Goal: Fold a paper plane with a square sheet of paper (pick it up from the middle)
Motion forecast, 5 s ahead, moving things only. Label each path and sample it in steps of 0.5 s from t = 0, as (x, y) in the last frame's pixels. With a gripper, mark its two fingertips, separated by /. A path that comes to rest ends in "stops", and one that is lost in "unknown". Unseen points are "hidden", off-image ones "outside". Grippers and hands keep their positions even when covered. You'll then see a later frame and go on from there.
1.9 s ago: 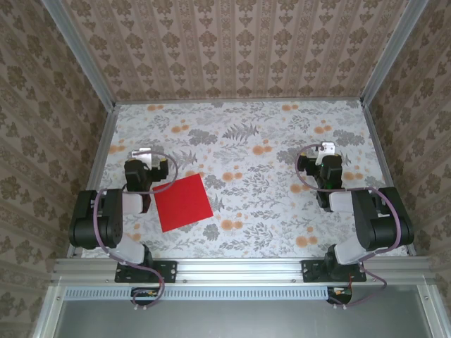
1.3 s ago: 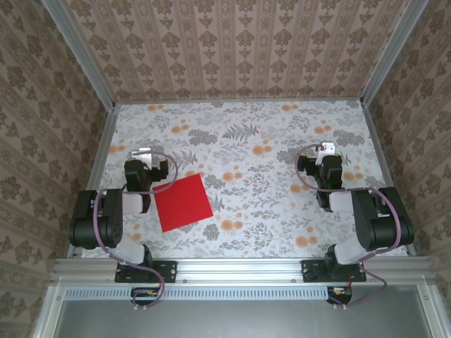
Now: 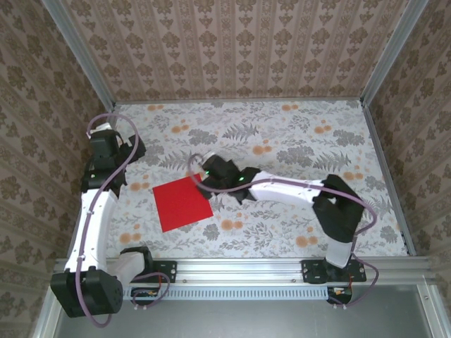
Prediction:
red paper sheet: (183, 202) (184, 199) (201, 188) (231, 171) (234, 171) (241, 169) (258, 171) (258, 172) (261, 189) (256, 194) (256, 194)
robot's left gripper: (108, 154)/(133, 141) (106, 159)/(131, 146) (105, 159)/(129, 146) (106, 159)/(131, 146) (109, 159)/(133, 146) (112, 159)/(136, 146) (117, 158)/(140, 146) (122, 158)/(144, 145) (124, 158)/(146, 145) stops
robot's right gripper: (204, 184)/(225, 169) (188, 215)/(203, 194) (203, 204)/(218, 185) (231, 185)/(250, 172) (208, 174)/(228, 168) (219, 165)/(240, 164) (245, 157)/(268, 160) (261, 159)/(283, 164) (257, 186)/(280, 191) (249, 194)/(270, 184) (250, 199)/(270, 188)

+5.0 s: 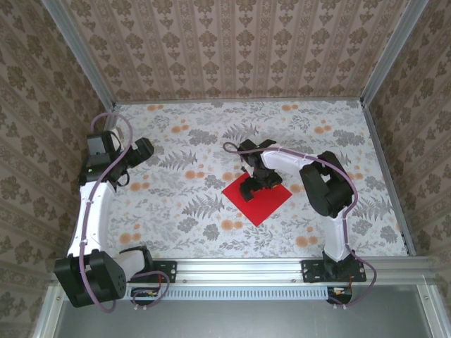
red paper sheet: (256, 194) (257, 194) (257, 192) (255, 193) (249, 191) (244, 190) (240, 189) (245, 192) (249, 192) (252, 192) (254, 193)
robot's left gripper: (126, 159)/(147, 146) (155, 170)/(175, 158) (186, 188)/(204, 177) (184, 187)/(203, 176) (184, 188)/(203, 176) (192, 188)/(208, 177) (208, 183)/(221, 174) (221, 185)/(232, 179) (228, 184)/(237, 178) (236, 182)/(243, 177) (238, 181)/(244, 177)
robot's right gripper: (250, 199)/(270, 188) (251, 198)/(270, 188) (250, 196)/(270, 188) (246, 193)/(267, 184) (249, 193)/(266, 185) (244, 189)/(252, 188) (237, 182)/(243, 185) (245, 188)/(258, 191) (253, 185)/(264, 187) (257, 189)/(268, 191) (259, 189)/(268, 191)

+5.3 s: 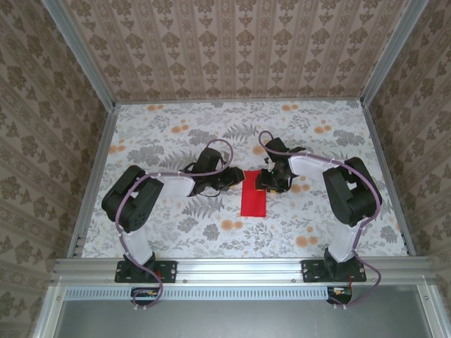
robot's left gripper: (238, 181)/(244, 178) (239, 181)/(244, 178) (242, 179)/(247, 177) (246, 182)/(250, 180) (244, 187)/(247, 185) stops
robot's right gripper: (259, 189)/(269, 191) (259, 190)/(269, 192) (259, 190)/(269, 192) (259, 191)/(270, 193) (259, 191)/(270, 193) (260, 181)/(272, 183) (253, 185)/(254, 185) (257, 191)/(258, 191) (269, 189)/(269, 189) (260, 184)/(261, 184) (271, 176)/(271, 176)

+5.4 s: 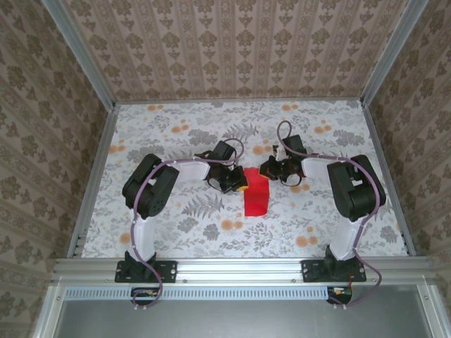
red paper sheet: (256, 192) (256, 192) (256, 193) (256, 193) (256, 193) (256, 193) (248, 189) (235, 182) (233, 181) (242, 184) (245, 184)
robot's left gripper: (245, 188)/(245, 188) (245, 188)/(245, 188) (245, 188)/(245, 188) (245, 188)/(245, 188) (245, 188)/(245, 188) (245, 188)/(245, 188) (242, 187)/(242, 187) (224, 176)/(224, 176) (225, 170)/(225, 170) (238, 182)/(239, 182) (246, 188)/(246, 188)
robot's right gripper: (259, 173)/(259, 173) (271, 166)/(271, 166) (262, 185)/(263, 185) (263, 200)/(263, 201) (258, 203)/(259, 203) (263, 213)/(263, 214) (266, 211)/(268, 212) (247, 179)/(248, 180) (240, 168)/(241, 168) (257, 178)/(258, 178) (252, 187)/(252, 187)

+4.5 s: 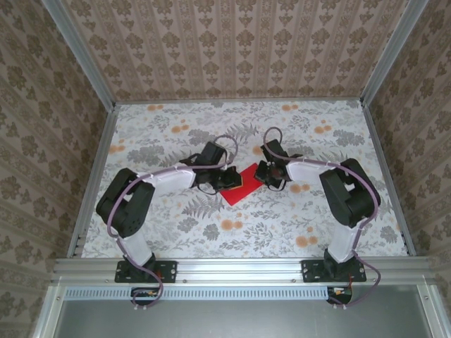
robot's left gripper: (240, 184)/(240, 184) (246, 189)/(246, 189) (243, 195)/(243, 195) (243, 195)/(243, 195) (243, 195)/(243, 195) (234, 193)/(234, 193) (239, 190)/(239, 190) (246, 187)/(246, 187) (244, 190)/(244, 190) (234, 195)/(234, 195) (217, 199)/(217, 199)
robot's right gripper: (258, 178)/(259, 179) (252, 187)/(252, 187) (249, 188)/(249, 188) (253, 189)/(253, 189) (272, 174)/(272, 174) (263, 174)/(264, 174) (254, 185)/(254, 185) (254, 184)/(254, 185) stops

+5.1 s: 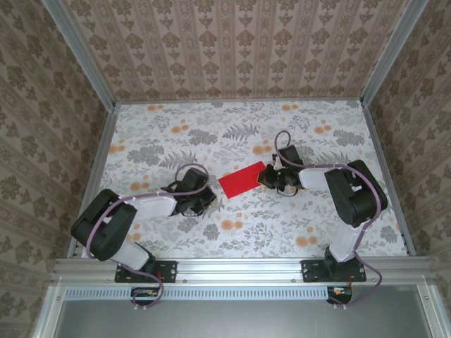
red paper sheet: (245, 180) (245, 183) (244, 186) stops
robot's left gripper: (212, 198)/(212, 198) (197, 182)/(204, 177) (192, 182)/(201, 176) (195, 185)/(205, 177) (210, 192)/(221, 185) (222, 196)/(233, 190) (226, 203)/(237, 196) (227, 204)/(238, 197) (234, 199)/(243, 193) (234, 195)/(242, 189) (237, 197)/(242, 194)
robot's right gripper: (258, 181)/(258, 181) (235, 176)/(238, 176) (224, 185)/(227, 185) (235, 204)/(241, 203) (252, 181)/(259, 183) (253, 179)/(260, 180) stops

